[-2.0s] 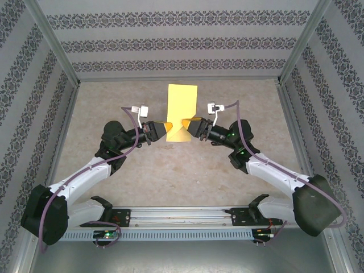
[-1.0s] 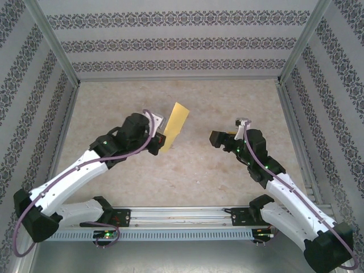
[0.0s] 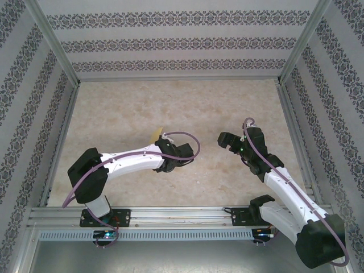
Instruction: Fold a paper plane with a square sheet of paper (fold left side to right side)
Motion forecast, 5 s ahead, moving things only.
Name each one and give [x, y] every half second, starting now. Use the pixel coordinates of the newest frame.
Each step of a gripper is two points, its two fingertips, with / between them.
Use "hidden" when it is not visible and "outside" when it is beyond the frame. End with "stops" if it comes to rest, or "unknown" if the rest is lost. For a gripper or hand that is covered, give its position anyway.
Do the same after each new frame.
yellow paper sheet: [157, 151] [159, 157] [160, 161] [160, 161] [162, 161] [165, 161] [168, 161] stops
robot's left gripper: [152, 156]/[152, 156] [163, 166]/[164, 166] [169, 165]/[177, 166] [155, 143]/[163, 142] [138, 142]/[148, 140] [137, 144]/[147, 142] [145, 154]/[154, 151] [156, 161]/[162, 158] [160, 162]/[164, 160] [162, 161]/[164, 160] [162, 160]/[163, 160]
robot's right gripper: [222, 136]/[239, 143] [222, 138]/[239, 145] [220, 140]/[236, 147] [198, 147]/[206, 150] [171, 159]/[172, 159] [170, 163]/[170, 163] [175, 163]/[175, 163] [179, 162]/[179, 162] [179, 162]/[179, 162] [179, 162]/[179, 162] [180, 157]/[183, 156]

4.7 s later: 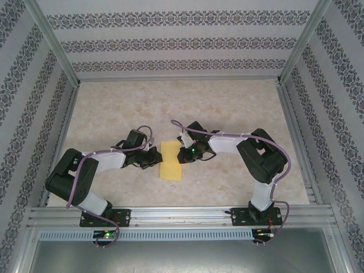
robot's left gripper: [163, 161]/[163, 161] [162, 159]/[162, 159] [163, 158]/[163, 158] [164, 159]/[164, 159] [165, 159]/[165, 159] [163, 161]/[165, 159] [155, 153]/[159, 151] [163, 148]/[165, 148] [168, 148]/[169, 148] stops
robot's right gripper: [179, 162]/[179, 162] [180, 155]/[187, 152] [173, 178]/[179, 168] [167, 182]/[175, 168] [166, 176]/[171, 167] [169, 174]/[169, 173] [171, 173]/[171, 173] [167, 175]/[167, 175] [168, 175]/[168, 175] [170, 173]/[170, 173] [174, 168]/[174, 168]

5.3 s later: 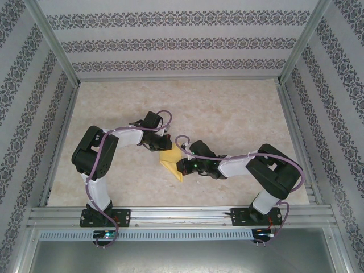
robot's left gripper: [171, 149]/[171, 149] [171, 149]/[171, 149] [171, 149]/[171, 149] [171, 149]/[171, 149] [169, 146]/[171, 146] [160, 138]/[161, 138] [168, 161]/[169, 161] [172, 163]/[173, 163] stops
robot's right gripper: [177, 166]/[177, 166] [177, 164]/[177, 164] [178, 164]/[178, 164] [178, 165]/[178, 165] [178, 165]/[178, 165] [178, 165]/[178, 165] [178, 165]/[178, 165] [178, 165]/[178, 165] [178, 165]/[178, 165] [178, 165]/[178, 165] [179, 160]/[183, 160]

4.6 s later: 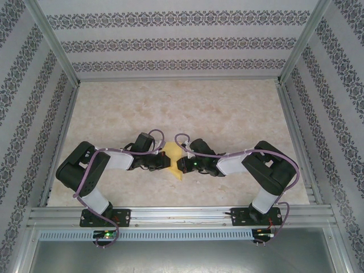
robot's right gripper: [178, 165]/[178, 165] [180, 157]/[186, 157] [178, 172]/[179, 172] [175, 175]/[175, 175] [176, 176]/[176, 176] [177, 177]/[177, 177] [178, 178]/[178, 178] [179, 180]/[179, 180] [185, 178]/[185, 178] [173, 173]/[173, 173] [175, 175]/[175, 175]

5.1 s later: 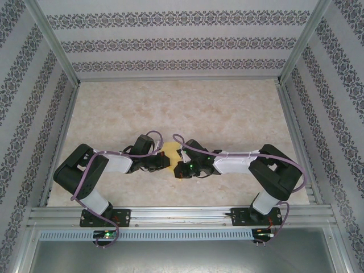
robot's left gripper: [170, 164]/[170, 164] [170, 164]/[170, 164] [166, 159]/[167, 159] [173, 164]/[173, 164] [175, 166]/[175, 166] [174, 167]/[174, 167] [173, 166]/[173, 166] [164, 158]/[164, 158] [157, 154]/[157, 154] [168, 161]/[168, 161] [171, 164]/[171, 164]

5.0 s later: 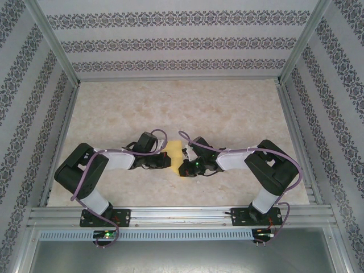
robot's left gripper: [171, 164]/[171, 164] [171, 164]/[171, 164] [171, 164]/[171, 164] [171, 164]/[171, 164] [171, 164]/[171, 164] [171, 164]/[171, 164] [171, 163]/[171, 163] [171, 158]/[173, 158] [158, 146]/[163, 144] [151, 152]/[157, 151] [151, 152]/[157, 148]
robot's right gripper: [180, 175]/[180, 175] [180, 172]/[180, 172] [176, 173]/[176, 173] [173, 169]/[173, 169] [174, 170]/[174, 170] [177, 173]/[177, 173] [183, 177]/[183, 177] [190, 170]/[192, 170] [181, 158]/[187, 157] [179, 159]/[183, 159] [181, 156]/[181, 156]

